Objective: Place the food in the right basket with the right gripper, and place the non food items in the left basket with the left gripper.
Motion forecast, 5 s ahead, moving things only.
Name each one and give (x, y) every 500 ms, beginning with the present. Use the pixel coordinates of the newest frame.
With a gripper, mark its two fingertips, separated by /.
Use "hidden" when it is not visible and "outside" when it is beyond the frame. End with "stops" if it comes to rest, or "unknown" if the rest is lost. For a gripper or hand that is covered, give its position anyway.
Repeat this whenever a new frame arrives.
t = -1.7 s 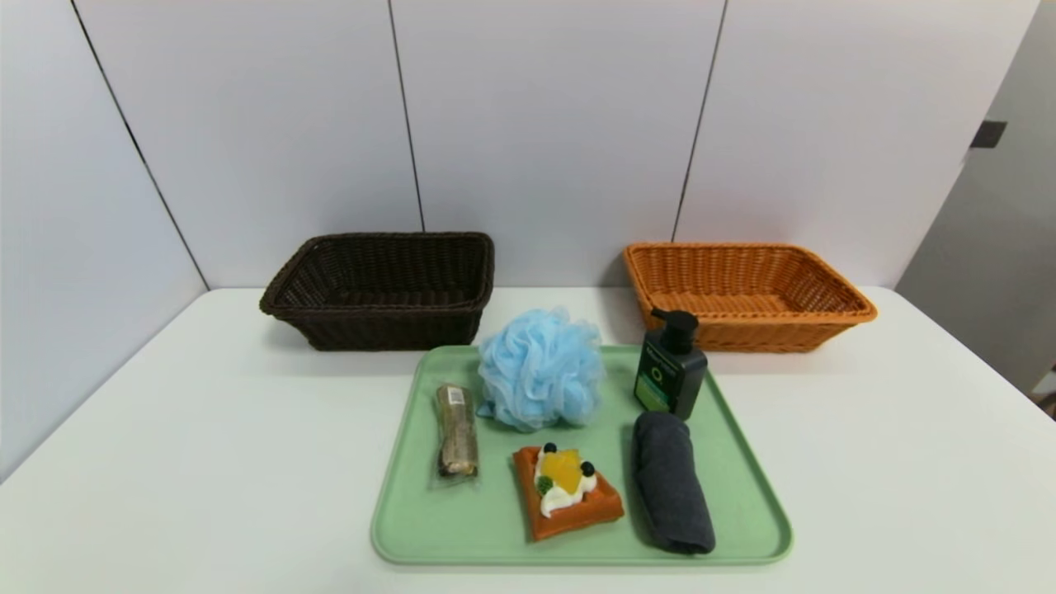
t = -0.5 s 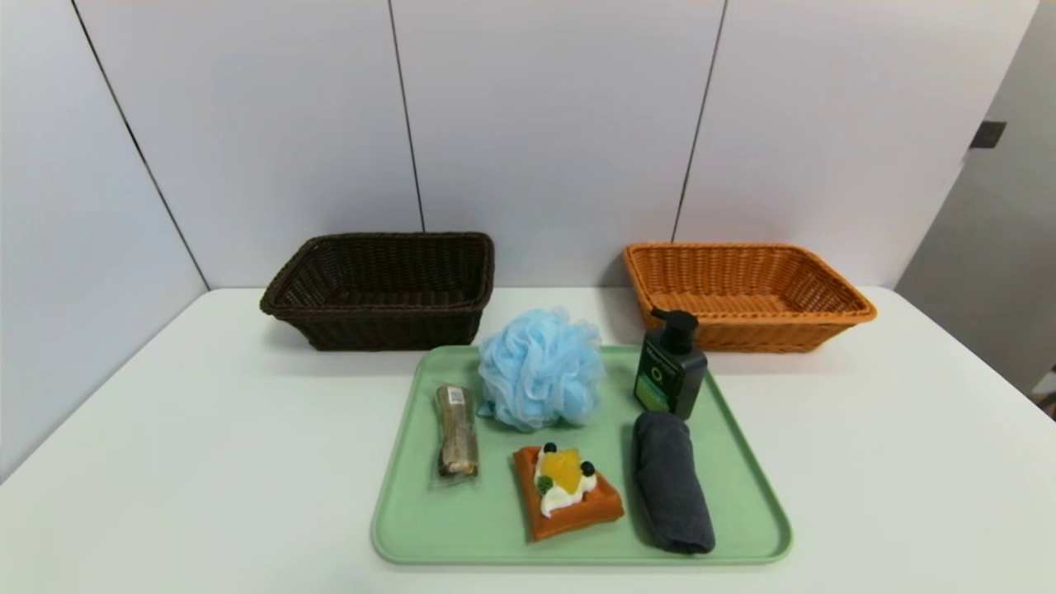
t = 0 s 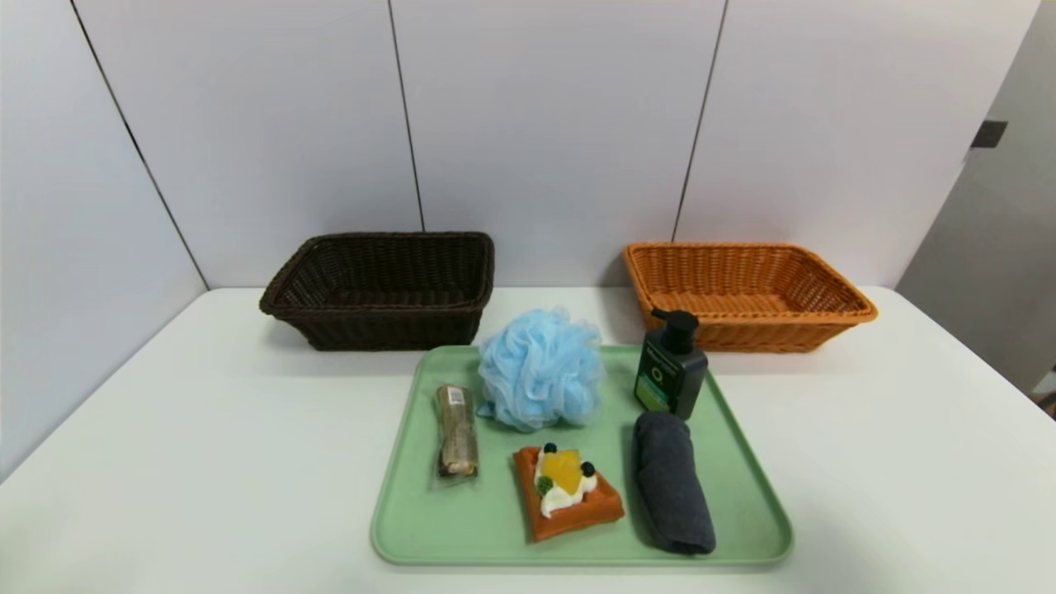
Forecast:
robot's left gripper: outside outside/(76, 401) (21, 399)/(126, 401) (64, 403)/(159, 421) (89, 387)/(180, 400) (95, 395)/(185, 411) (92, 396)/(182, 413) (82, 401)/(171, 420) (76, 405)/(163, 426) (70, 409)/(156, 432) (66, 416)/(152, 440)
robot's right gripper: outside (955, 187)/(1015, 265) (745, 290)/(829, 340) (611, 401)/(711, 410) (532, 425)/(640, 403) (517, 454)/(619, 429) (520, 478)/(618, 457) (520, 504)/(615, 482) (525, 517)/(619, 491) (538, 517)/(606, 498) (541, 502)/(594, 489)

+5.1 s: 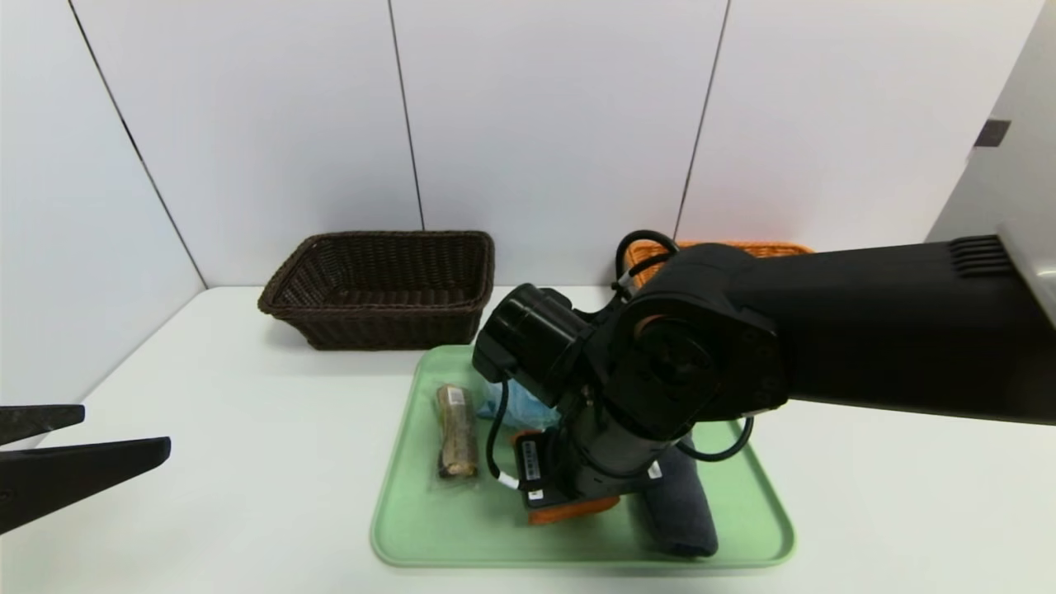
toy waffle with cream and fruit: (563, 475) (563, 447) (546, 365) (646, 262) (715, 223) (740, 245) (747, 266) (747, 282) (744, 293) stops
robot's left gripper: (64, 419)/(151, 444) (58, 420)/(143, 447) (60, 427)/(146, 455) (69, 435)/(154, 465) (82, 433)/(165, 465) (89, 438)/(172, 472) (99, 436)/(182, 471) (102, 435)/(185, 468) (104, 437)/(187, 470) (105, 405)/(188, 423) (106, 406)/(189, 420)
robot's right gripper: (541, 498)/(594, 486) (543, 473)/(599, 461) (532, 385)/(587, 375) (620, 248)/(667, 253) (706, 239)/(746, 245) (722, 252)/(756, 260) (740, 273)/(773, 282) (730, 274)/(780, 287) (726, 273)/(785, 289) (733, 227)/(803, 245) (721, 205)/(813, 223)

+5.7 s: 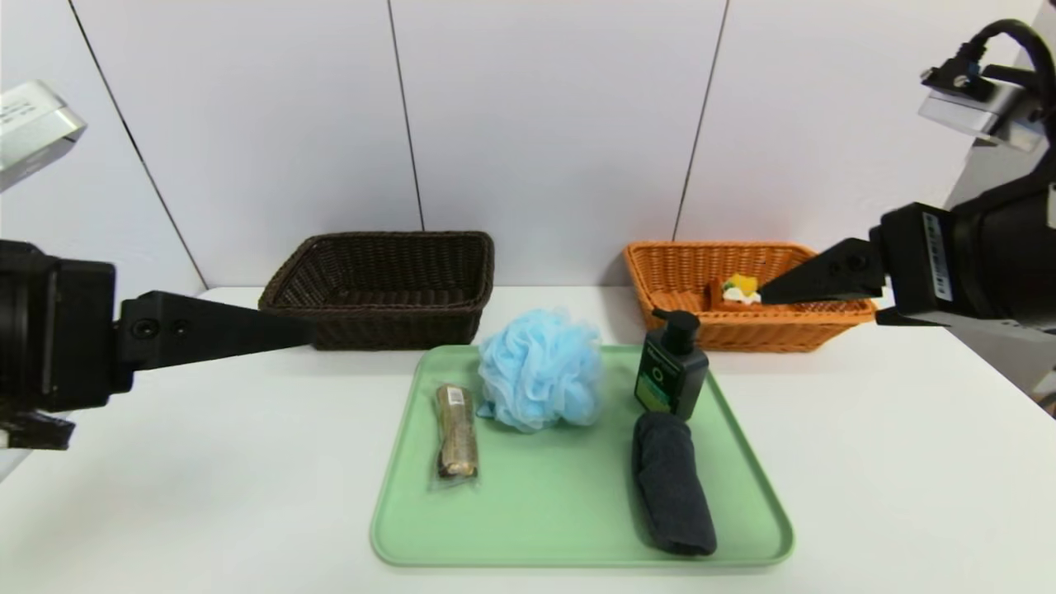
blue bath pouf: (540, 370) (540, 370) (540, 370) (539, 370) (538, 370) (538, 363) (535, 360) (536, 364) (543, 354) (561, 306) (458, 180)
robot's left gripper: (220, 342)/(305, 326) (389, 306)/(488, 299) (499, 314)/(597, 298) (509, 358)/(598, 361) (508, 351)/(594, 361) (507, 337)/(587, 352) (498, 351)/(571, 364) (506, 363)/(573, 375) (528, 360)/(560, 365) (550, 316)/(583, 319) (434, 193)/(464, 188)
robot's right gripper: (780, 302)/(893, 318) (916, 363)/(1033, 390) (987, 357)/outside (978, 357)/outside (969, 384)/outside (948, 381)/(1053, 428) (946, 394)/(1051, 440) (951, 403)/(1054, 448) (952, 407)/outside (956, 427)/outside (957, 423)/outside

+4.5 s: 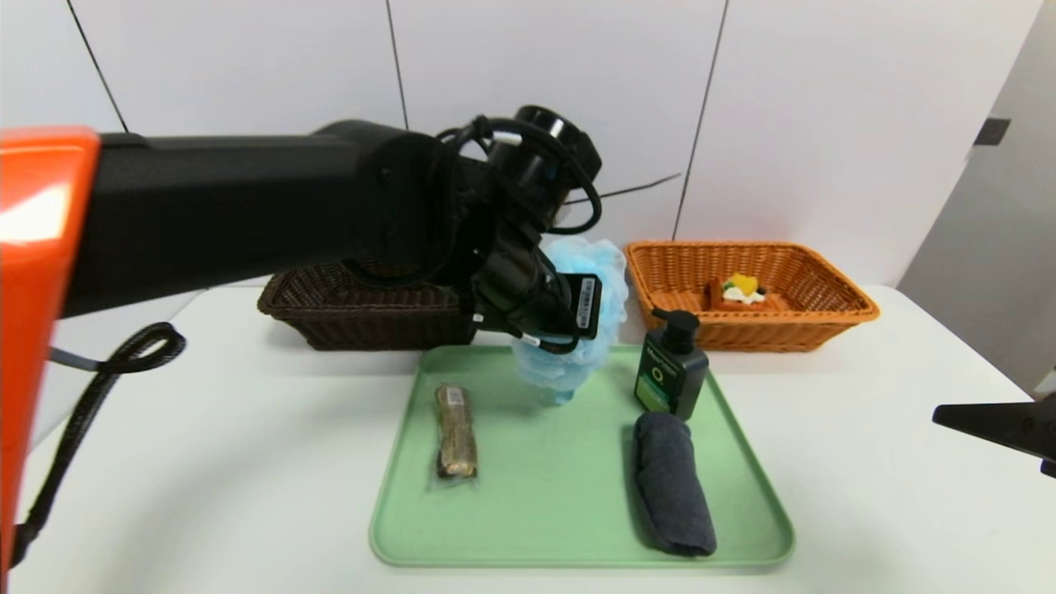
blue bath pouf: (568, 315) (467, 181) (337, 157) (328, 207) (329, 238) (344, 261) (359, 273) (363, 274) (363, 274) hidden hidden
robot's left gripper: (551, 323)/(583, 326) (444, 198)/(474, 194) (323, 179)/(347, 173) (309, 222)/(331, 217) (317, 254)/(337, 251) (313, 266)/(351, 259) (304, 243)/(359, 233) (352, 201)/(426, 182) (476, 276)/(585, 249) (571, 382)/(698, 367) (599, 425)/(716, 425)
robot's right gripper: (956, 426)/outside (956, 423)/outside (961, 422)/outside (964, 419)/outside (954, 418)/outside (949, 420)/outside (946, 423)/(1054, 472) (945, 425)/(1054, 473) (942, 435)/(1053, 483) (942, 439)/(1052, 487) (943, 446)/(1054, 494)

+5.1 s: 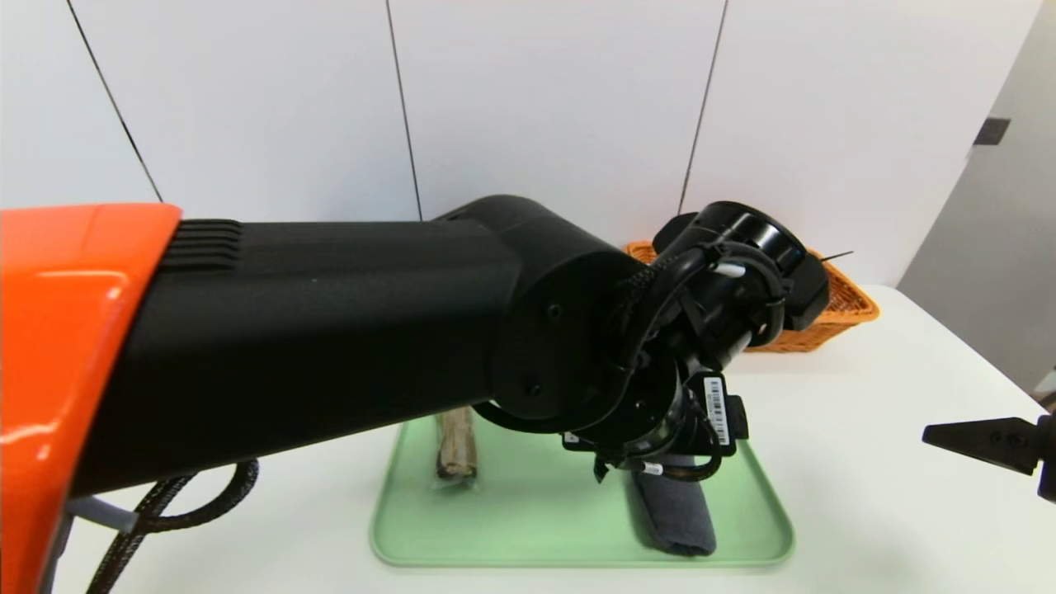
rolled dark gray towel: (673, 483) (673, 483) (673, 483) (672, 482) (667, 479) (662, 475) (618, 419) (499, 288) (434, 243) (441, 274) (443, 287)
robot's left gripper: (602, 423)/(716, 425) (610, 442)/(715, 458) (612, 457)/(715, 479) (613, 457)/(714, 482) (613, 457)/(711, 483) (646, 463)/(681, 472) (617, 407)/(629, 409) (488, 255)/(498, 253) (431, 225)/(439, 222) (441, 260)/(448, 257) (444, 275)/(451, 273)
robot's right gripper: (944, 446)/(1054, 494) (944, 450)/(1054, 495) (911, 481)/(1009, 471) (904, 490)/(996, 460) (904, 498)/(997, 468) (905, 506)/(998, 476) (912, 499)/(1008, 476) (919, 493)/(1015, 475) stops

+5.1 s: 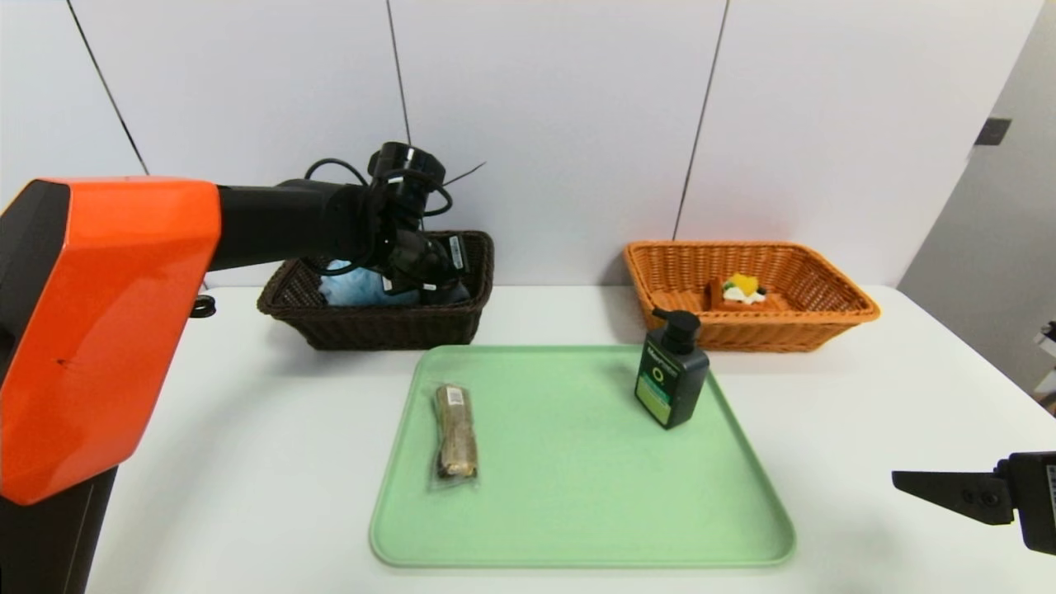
robot's left gripper: (444, 276)/(451, 274) (446, 279)/(454, 277) (444, 279)/(451, 277) (443, 280)/(450, 278) (429, 283)/(465, 273) (417, 246)/(472, 230) (423, 231)/(501, 211) (369, 337)/(461, 333) (307, 373)/(411, 375) (206, 386)/(318, 381) (111, 364)/(226, 380)
robot's right gripper: (914, 490)/(1014, 482) (917, 495)/(1017, 487) (915, 496)/(1015, 488) (914, 498)/(1014, 491) (915, 507)/(1014, 499) (918, 510)/(1018, 504) (918, 482)/(1018, 479) (925, 484)/(1025, 480) (887, 384)/(981, 391) (739, 316)/(826, 323) (613, 248)/(700, 266)

